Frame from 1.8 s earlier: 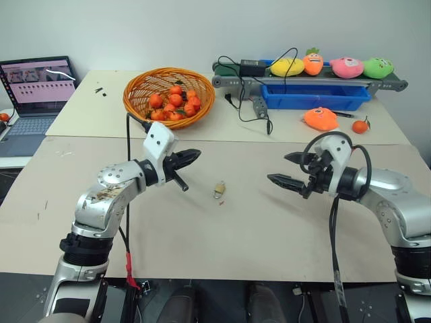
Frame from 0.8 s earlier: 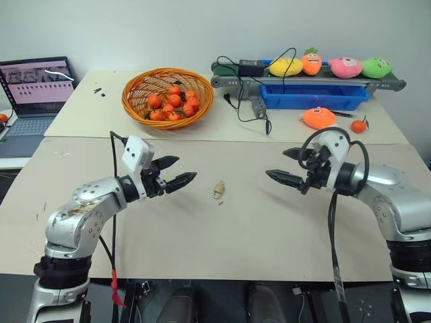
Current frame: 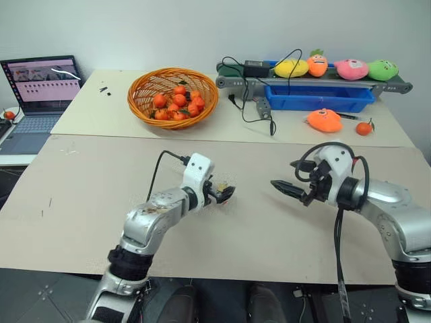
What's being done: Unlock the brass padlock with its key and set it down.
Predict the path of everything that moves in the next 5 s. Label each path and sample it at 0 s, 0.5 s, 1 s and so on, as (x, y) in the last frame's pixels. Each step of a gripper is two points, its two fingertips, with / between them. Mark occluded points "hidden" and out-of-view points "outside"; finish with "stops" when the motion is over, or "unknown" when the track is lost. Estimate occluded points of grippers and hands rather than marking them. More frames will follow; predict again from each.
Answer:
brass padlock: (220, 190) (220, 190) (213, 188) (204, 193) (209, 207) (204, 212) (199, 214) (198, 214) (198, 214) (199, 214) (220, 183)
small silver key: (222, 183) (222, 183) (217, 181) (212, 188) (219, 203) (215, 210) (210, 214) (209, 214) (209, 215) (208, 215) (230, 182)
left gripper: (215, 178)/(235, 188) (216, 184)/(229, 190) (209, 185)/(217, 190) (202, 189)/(207, 197) (209, 202)/(211, 212) (206, 207)/(207, 217) (203, 206)/(201, 224) (204, 205)/(201, 225) (205, 208)/(203, 222) (206, 210)/(205, 219) (227, 179)/(228, 187)
right gripper: (290, 164)/(270, 182) (293, 163)/(273, 181) (295, 163)/(274, 180) (290, 164)/(270, 182) (279, 167)/(262, 187) (276, 168)/(260, 189) (276, 168)/(260, 189) (276, 167)/(260, 188) (277, 167)/(260, 188) (277, 166)/(260, 188) (276, 158)/(265, 179)

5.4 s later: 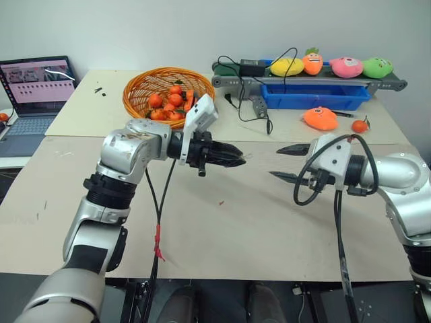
brass padlock: (236, 157) (243, 160) (247, 163) (249, 165) (231, 164) (231, 170) (237, 176) (241, 175) (241, 176) (240, 174) (242, 177)
small silver key: (247, 156) (255, 158) (258, 161) (260, 163) (242, 164) (243, 172) (249, 178) (253, 178) (254, 178) (252, 177) (254, 180)
left gripper: (243, 153)/(246, 161) (250, 156)/(253, 164) (254, 159)/(257, 168) (256, 161)/(260, 170) (238, 162)/(241, 170) (239, 169)/(240, 177) (245, 175)/(246, 183) (249, 174)/(249, 182) (250, 175)/(250, 183) (249, 173)/(249, 181) (251, 175)/(251, 184)
right gripper: (276, 151)/(269, 172) (263, 155)/(259, 165) (256, 157)/(255, 164) (254, 159)/(254, 164) (257, 166)/(256, 169) (253, 168)/(252, 177) (249, 168)/(248, 183) (249, 171)/(247, 186) (249, 171)/(248, 184) (249, 176)/(249, 179) (251, 178)/(251, 182)

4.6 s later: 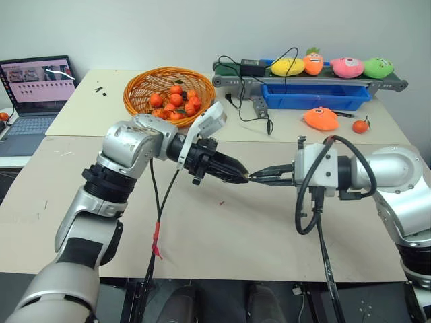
brass padlock: (240, 174) (243, 178) (246, 178) (246, 168) (244, 161) (244, 164) (236, 170) stops
small silver key: (252, 177) (255, 180) (258, 179) (260, 164) (259, 155) (260, 158) (251, 164) (251, 168) stops
left gripper: (249, 173)/(249, 181) (251, 176)/(251, 185) (254, 175)/(254, 185) (256, 163)/(257, 170) (255, 155)/(257, 159) (255, 158)/(257, 163) (247, 164)/(249, 168) (246, 166)/(246, 171) stops
right gripper: (249, 176)/(249, 179) (252, 179)/(252, 182) (252, 171)/(252, 189) (253, 157)/(252, 184) (252, 149)/(249, 178) (249, 146)/(245, 176) (249, 149)/(244, 178) (242, 152)/(238, 182) (240, 153)/(237, 183) (241, 162)/(237, 179) (241, 166)/(237, 177)

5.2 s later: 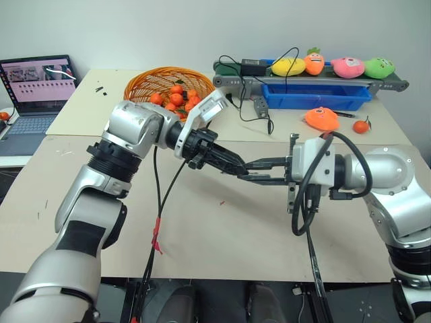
brass padlock: (236, 172) (238, 170) (245, 160) (255, 148) (255, 149) (256, 147) (252, 150) (250, 152) (251, 150) (250, 157) (259, 152)
small silver key: (252, 170) (254, 169) (261, 160) (270, 148) (271, 148) (272, 146) (268, 150) (266, 151) (267, 150) (265, 155) (273, 152)
left gripper: (246, 167)/(248, 173) (255, 161)/(255, 173) (239, 148)/(242, 157) (217, 139)/(226, 148) (230, 155)/(236, 161) (238, 157)/(239, 159) (243, 153)/(245, 155) (244, 151)/(245, 153) (246, 151)/(247, 153) (247, 150)/(249, 152) (240, 143)/(242, 145)
right gripper: (241, 166)/(237, 176) (242, 163)/(238, 174) (249, 154)/(246, 164) (258, 143)/(256, 151) (258, 144)/(256, 152) (260, 141)/(256, 150) (255, 146)/(252, 154) (253, 147)/(250, 156) (254, 146)/(252, 155) (252, 151)/(249, 160) (261, 147)/(259, 155)

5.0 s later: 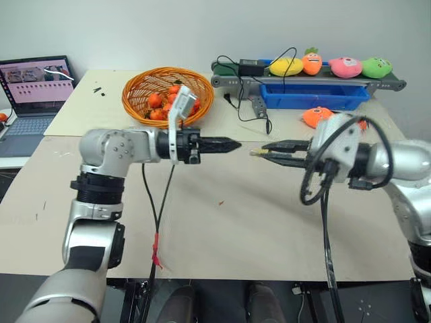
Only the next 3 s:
brass padlock: (259, 152) (238, 176) (230, 194) (232, 194) (235, 194) (237, 194) (240, 194)
small silver key: (273, 152) (249, 180) (239, 198) (242, 198) (244, 198) (246, 199) (250, 199)
left gripper: (240, 143)/(242, 145) (213, 161)/(215, 164) (203, 181)/(204, 183) (199, 183)/(200, 186) (195, 186)/(197, 188) (197, 184)/(198, 186) (203, 176)/(204, 178)
right gripper: (261, 147)/(259, 155) (236, 175)/(236, 182) (228, 194)/(228, 200) (247, 188)/(247, 203) (267, 183)/(265, 207) (277, 182)/(272, 210) (278, 178)/(273, 205)

